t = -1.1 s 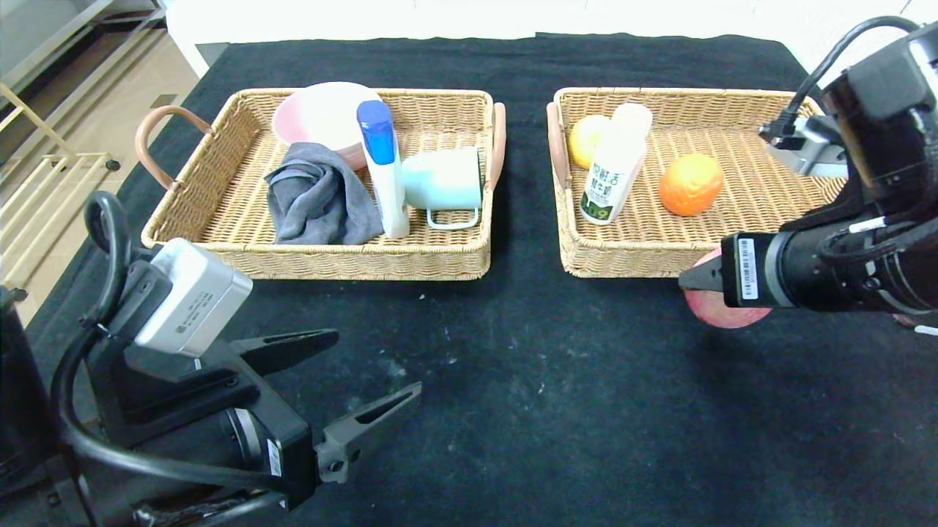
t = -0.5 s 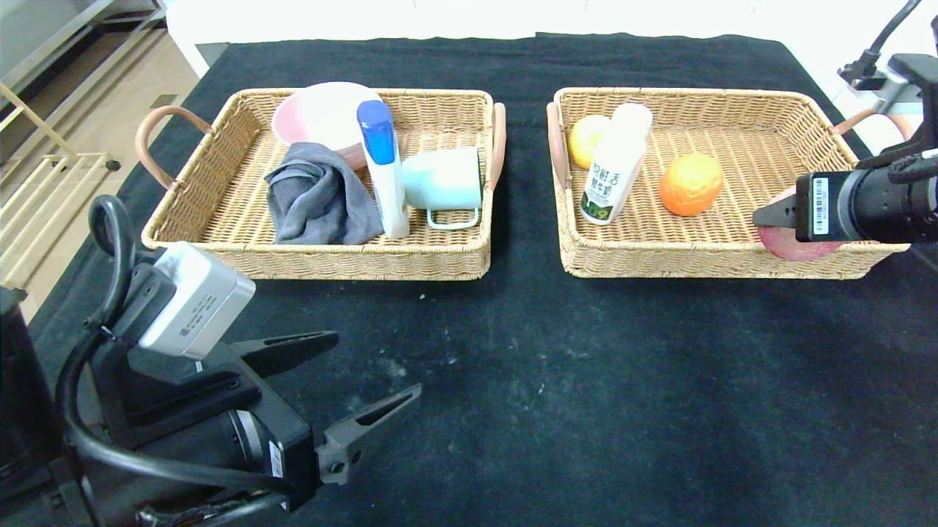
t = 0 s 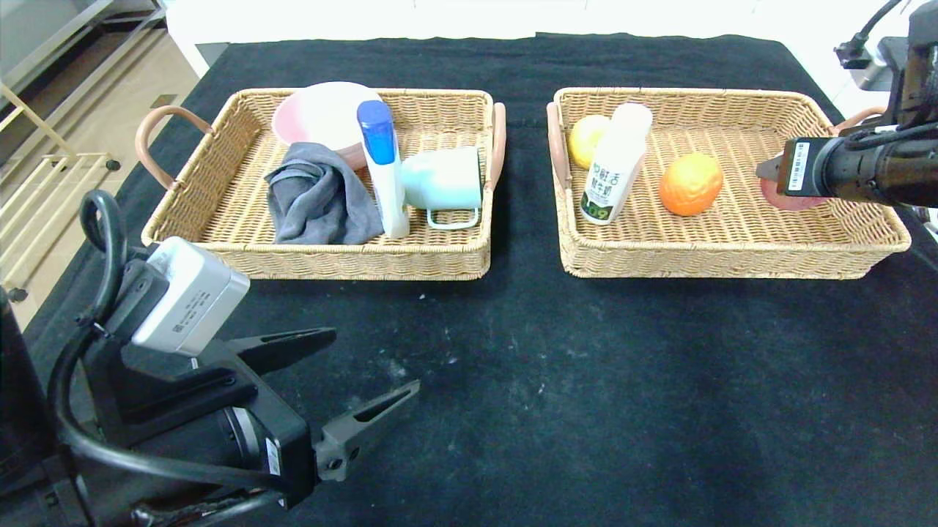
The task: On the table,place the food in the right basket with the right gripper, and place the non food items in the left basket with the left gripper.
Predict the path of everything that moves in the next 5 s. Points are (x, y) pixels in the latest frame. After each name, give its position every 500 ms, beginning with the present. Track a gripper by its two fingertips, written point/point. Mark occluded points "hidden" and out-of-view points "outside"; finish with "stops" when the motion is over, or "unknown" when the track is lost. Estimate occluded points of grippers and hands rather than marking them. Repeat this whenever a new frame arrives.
red apple: (793, 179) (782, 174) (766, 179) stops
left gripper: (336, 331)/(421, 382) (336, 331)/(419, 382) (337, 332)/(421, 382) (337, 330)/(421, 381) (336, 332)/(419, 381) (252, 324)/(348, 363) (153, 329)/(250, 360) (0, 405)/(34, 438) outside outside outside
right gripper: (756, 170)/(783, 152) (745, 167)/(773, 149) (731, 171)/(760, 153) (725, 176)/(755, 155) (721, 176)/(752, 148) (795, 201)/(852, 171) (859, 222)/(937, 190) outside outside outside outside

